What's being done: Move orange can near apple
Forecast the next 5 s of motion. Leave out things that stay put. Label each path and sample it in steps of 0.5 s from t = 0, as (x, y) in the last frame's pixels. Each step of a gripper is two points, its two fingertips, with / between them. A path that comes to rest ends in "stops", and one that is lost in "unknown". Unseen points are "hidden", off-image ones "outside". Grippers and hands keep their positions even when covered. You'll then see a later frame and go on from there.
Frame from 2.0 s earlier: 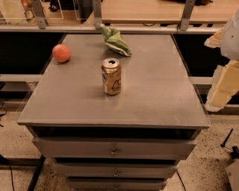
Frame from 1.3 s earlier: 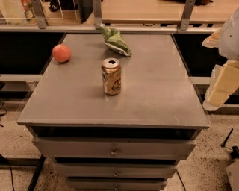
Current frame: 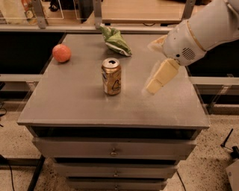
orange can: (112, 76) (112, 76) (112, 76) (112, 76) (112, 76) (112, 76) (109, 78) (109, 78) (109, 78) (100, 73) (92, 68)
robot gripper: (146, 93)/(149, 46) (134, 90)/(139, 48) (122, 88)/(129, 49) (115, 88)/(123, 52) (109, 90)/(117, 54) (104, 89)/(111, 58) (101, 85)/(105, 66) (101, 83)/(104, 68) (101, 83)/(104, 68) (92, 78)/(96, 63) (83, 72)/(88, 58)

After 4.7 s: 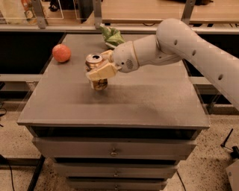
orange can: (97, 72) (90, 66) (86, 64) (85, 64) (83, 64) (81, 60) (78, 57) (75, 55) (73, 55) stops
robot gripper: (89, 76)/(93, 62) (81, 70)/(85, 57) (77, 68)/(82, 55) (75, 67)/(80, 55) (74, 66)/(79, 54) (72, 62)/(77, 51) (69, 58)/(74, 48) (65, 57)/(71, 46) (63, 57)/(68, 47) (61, 59)/(68, 46) (59, 64)/(70, 44)

